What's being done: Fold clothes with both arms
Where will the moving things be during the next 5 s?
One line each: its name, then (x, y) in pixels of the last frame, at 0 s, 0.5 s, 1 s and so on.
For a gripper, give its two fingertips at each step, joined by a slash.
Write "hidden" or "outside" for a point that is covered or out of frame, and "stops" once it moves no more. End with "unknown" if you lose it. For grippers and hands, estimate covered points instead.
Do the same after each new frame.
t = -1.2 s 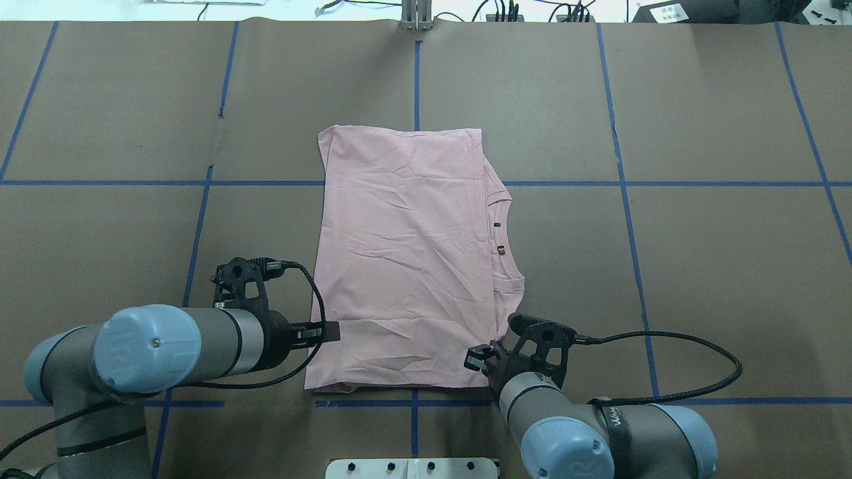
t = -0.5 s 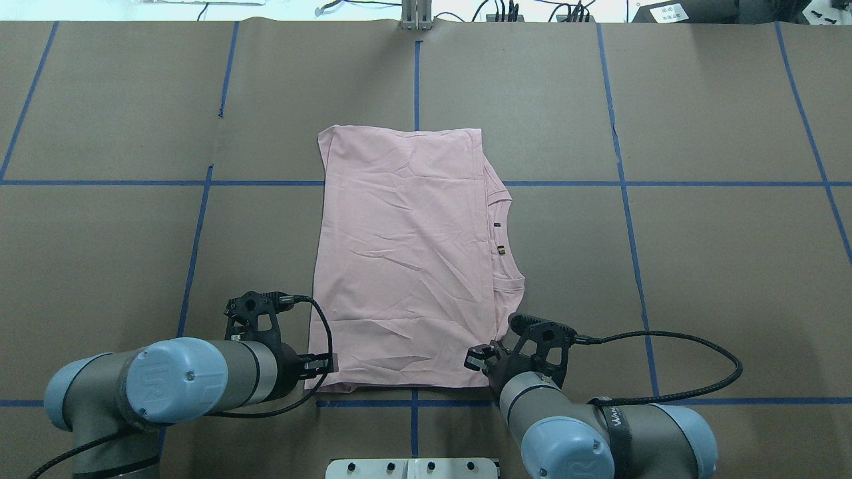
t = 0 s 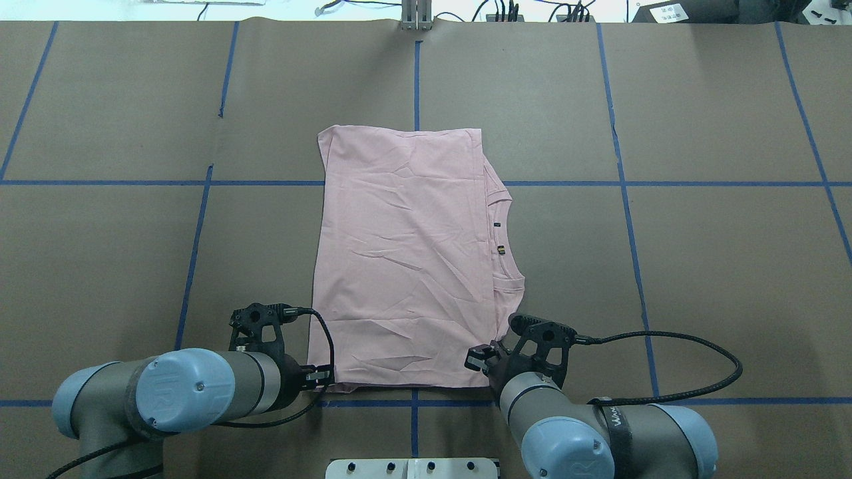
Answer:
pink shirt: (413, 261) (413, 261) (413, 261) (413, 275) (413, 314) (415, 317) (412, 294) (409, 273) (408, 258) stops
robot's left gripper: (304, 377)/(332, 374) (308, 383)/(331, 381) (320, 384)/(322, 383) (320, 392)/(321, 392) (305, 418)/(306, 418) (318, 387)/(319, 387) (322, 306)/(323, 306) (317, 238)/(317, 238) (298, 181)/(302, 181) (268, 161)/(306, 168) (263, 157)/(309, 166)
robot's right gripper: (492, 346)/(494, 346) (492, 346)/(494, 346) (493, 346)/(494, 347) (496, 345)/(498, 346) (512, 374)/(515, 374) (503, 370)/(506, 371) (497, 303)/(499, 304) (488, 246)/(490, 247) (476, 186)/(491, 189) (470, 164)/(515, 171) (474, 164)/(521, 170)

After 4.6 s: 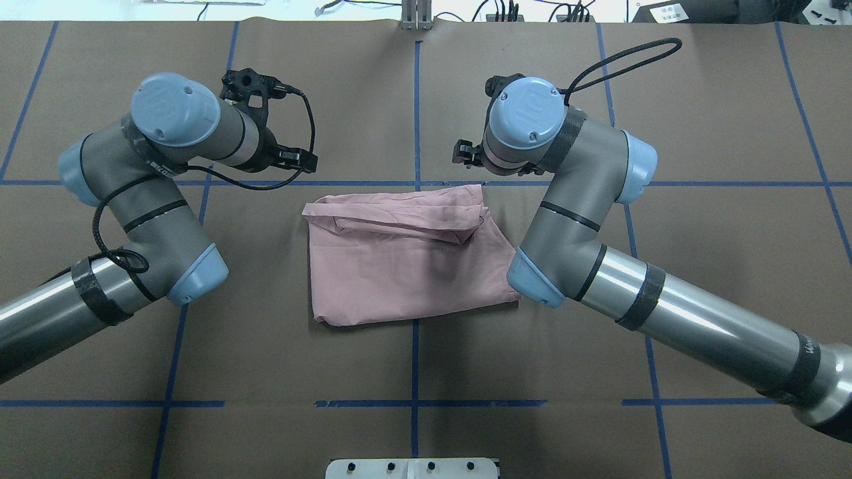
robot's left gripper: (265, 160)/(309, 168) (260, 154)/(306, 163) (155, 129)/(200, 150) outside/(14, 124) outside outside outside outside outside stops
robot's right gripper: (469, 164)/(516, 171) (481, 163)/(529, 169) (587, 164)/(640, 159) (806, 179)/outside outside outside outside outside stops

